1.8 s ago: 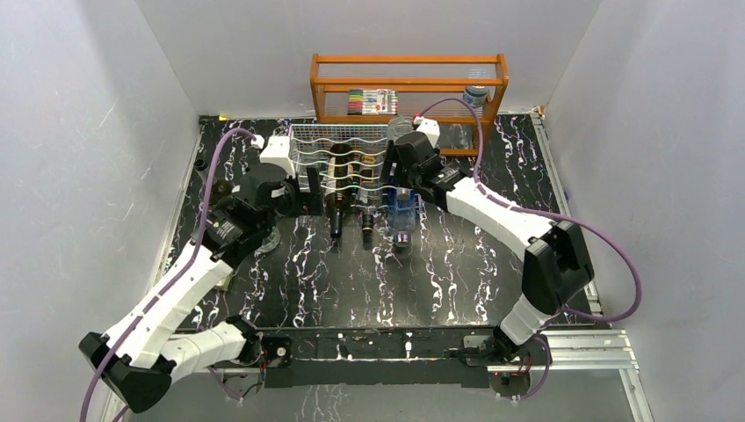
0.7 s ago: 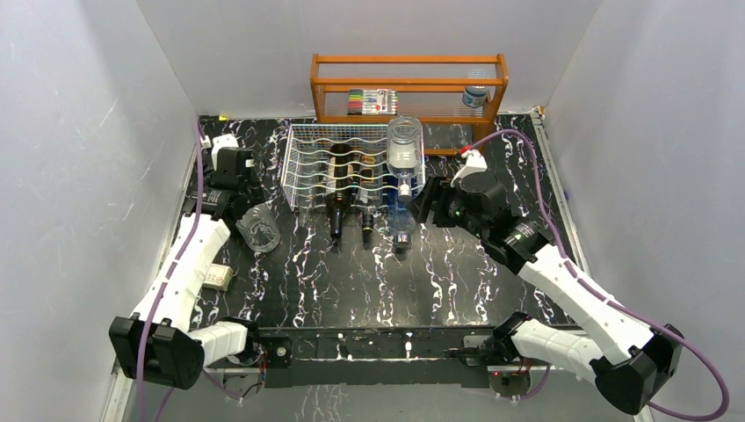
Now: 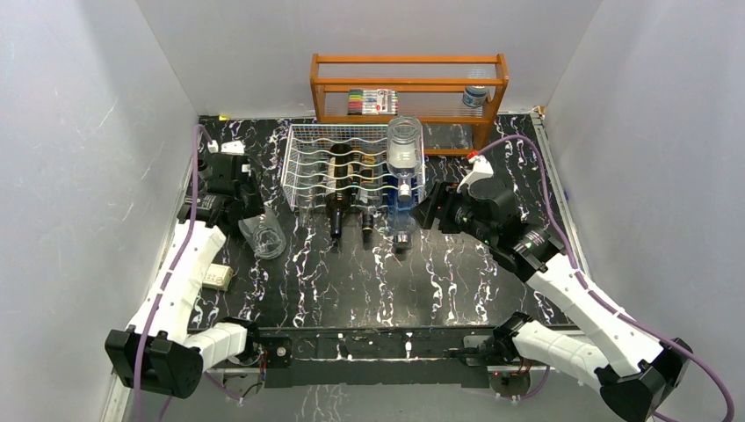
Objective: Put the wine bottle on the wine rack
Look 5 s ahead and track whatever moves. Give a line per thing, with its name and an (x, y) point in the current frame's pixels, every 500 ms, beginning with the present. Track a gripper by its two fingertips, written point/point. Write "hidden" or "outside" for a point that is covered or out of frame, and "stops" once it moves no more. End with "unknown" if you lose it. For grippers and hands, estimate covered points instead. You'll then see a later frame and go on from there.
clear glass bottle: (260, 228) (281, 243) (303, 255) (321, 263) (322, 263) (322, 263) (322, 263) (323, 263) (330, 263) (344, 264) (353, 267)
robot's left gripper: (242, 208)/(255, 205) (260, 223)/(272, 222) (283, 228)/(295, 229) (307, 235)/(318, 240) (309, 225)/(332, 238) (265, 164)/(300, 169) (228, 161)/(267, 161) (228, 168)/(267, 165) (271, 206)/(306, 204) (283, 224)/(313, 216) (305, 247)/(330, 237)
robot's right gripper: (412, 210)/(434, 211) (407, 217)/(430, 217) (406, 219)/(429, 218) (406, 223)/(429, 221) (403, 229)/(426, 224) (364, 230)/(386, 217) (314, 248)/(336, 230) (306, 241)/(317, 231) (337, 246)/(349, 238) (362, 256)/(373, 249) (375, 272)/(385, 266)

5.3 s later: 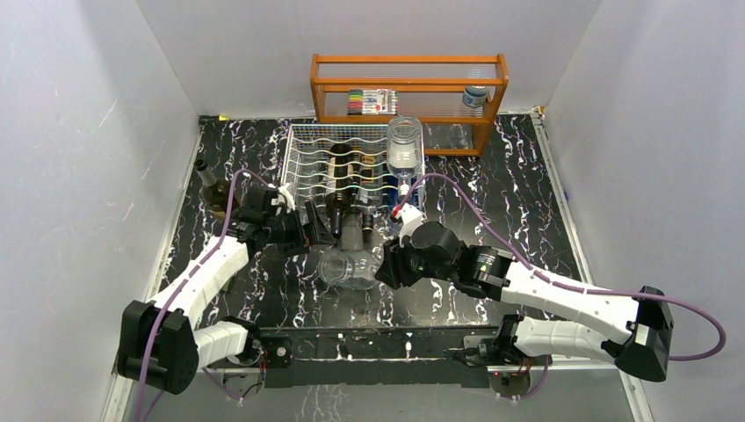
clear glass bottle: (355, 269) (354, 271) (352, 273) (352, 276) (353, 279) (352, 277) (349, 274) (348, 274) (366, 273) (371, 261) (358, 218)
robot's left gripper: (309, 250)/(333, 240) (315, 255)/(337, 245) (319, 258)/(337, 251) (323, 258)/(335, 253) (322, 256)/(335, 252) (322, 259)/(335, 254) (321, 254)/(333, 250) (320, 249)/(332, 245) (300, 236)/(325, 231) (266, 206)/(295, 203) (237, 197)/(270, 193)
robot's right gripper: (376, 275)/(386, 268) (378, 284)/(388, 277) (380, 298)/(389, 290) (386, 306)/(395, 298) (385, 307)/(394, 298) (379, 299)/(392, 288) (373, 295)/(386, 283) (372, 296)/(380, 288) (398, 305)/(406, 296) (393, 297)/(401, 288) (363, 234)/(375, 228)

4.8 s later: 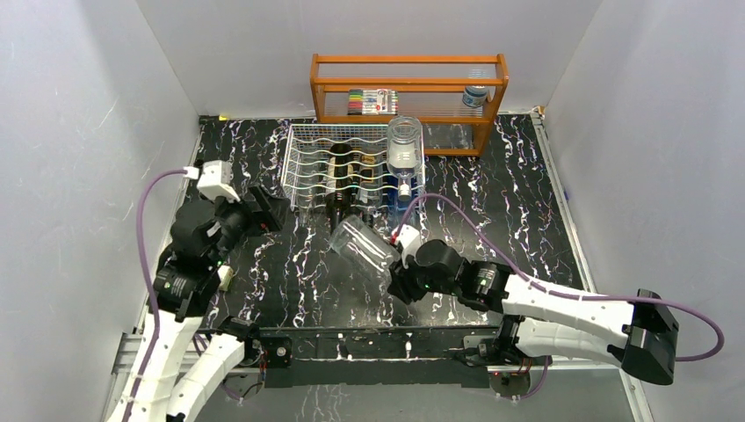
clear glass bottle: (365, 251) (348, 177) (372, 141) (368, 147) (367, 153) stops
robot's left gripper: (256, 202)/(287, 198) (236, 197)/(269, 193) (235, 201)/(268, 197) (234, 204)/(268, 200) (235, 206)/(268, 202) (236, 206)/(271, 202) (238, 202)/(277, 196) (213, 195)/(253, 182) (180, 177)/(213, 161) (194, 172)/(205, 167) (230, 178)/(242, 176)
robot's right gripper: (388, 288)/(396, 279) (358, 217)/(370, 212) (367, 179)/(379, 180) (357, 187)/(368, 189) (360, 185)/(372, 187) (352, 172)/(376, 177) (369, 159)/(396, 166) (389, 200)/(415, 199) (392, 208)/(416, 208) stops

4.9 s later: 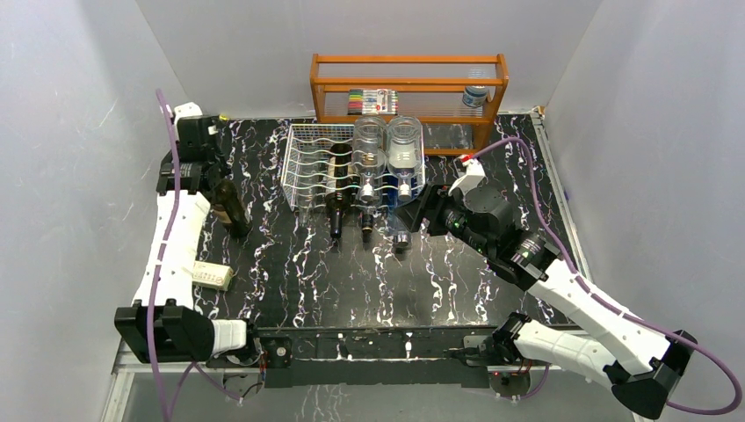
dark wine bottle with tan label: (226, 204) (260, 222) (294, 239) (320, 250) (328, 255) (328, 255) (328, 255) (340, 247) (354, 238) (360, 241) (361, 249)
robot's left gripper: (202, 171)/(213, 167) (233, 185)/(244, 184) (279, 207)/(289, 209) (312, 211)/(321, 216) (312, 211)/(337, 230) (273, 173)/(309, 187) (222, 175)/(266, 176) (232, 178)/(276, 180) (279, 198)/(316, 214) (339, 224)/(358, 250) (362, 238)/(367, 269)
robot's right gripper: (396, 208)/(418, 208) (395, 208)/(418, 208) (391, 209)/(413, 209) (388, 212)/(410, 212) (383, 222)/(407, 215) (353, 236)/(370, 220) (315, 234)/(334, 217) (316, 224)/(324, 218) (343, 217)/(352, 211) (370, 202)/(380, 198) (374, 210)/(384, 205)

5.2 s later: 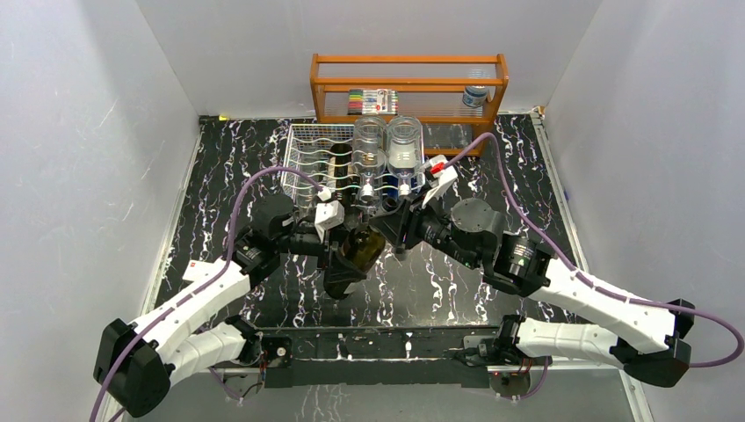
dark wine bottle with tan label: (360, 253) (351, 233) (327, 225) (314, 231) (304, 238) (305, 240) (306, 242) (315, 240) (322, 222) (327, 184) (333, 160)
robot's left gripper: (366, 249)/(367, 272) (348, 224)/(356, 252) (311, 211)/(320, 237) (308, 220)/(310, 244) (311, 222)/(311, 245) (313, 227)/(311, 250) (313, 223)/(313, 256) (308, 218)/(311, 254) (288, 200)/(312, 237) (252, 187)/(292, 201) (248, 209)/(287, 212)
robot's right gripper: (371, 218)/(380, 213) (377, 226)/(397, 211) (379, 236)/(402, 220) (350, 263)/(372, 245) (338, 286)/(355, 267) (334, 284)/(343, 273) (339, 282)/(346, 275) (349, 280)/(357, 272) (364, 274)/(372, 267) (337, 224)/(349, 221) (323, 203)/(334, 204)

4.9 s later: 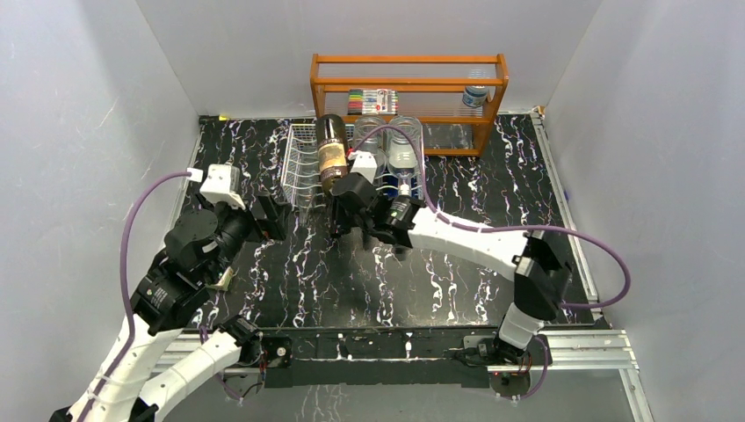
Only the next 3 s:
robot's left gripper: (250, 199)/(290, 202) (248, 213)/(287, 219) (249, 216)/(288, 224) (248, 220)/(288, 227) (252, 217)/(291, 224) (247, 209)/(288, 215) (210, 187)/(256, 193)
robot's right gripper: (330, 209)/(342, 209) (322, 205)/(333, 207) (321, 197)/(331, 200) (314, 192)/(336, 198) (315, 186)/(345, 192) (352, 189)/(385, 191) (459, 192)/(497, 194)

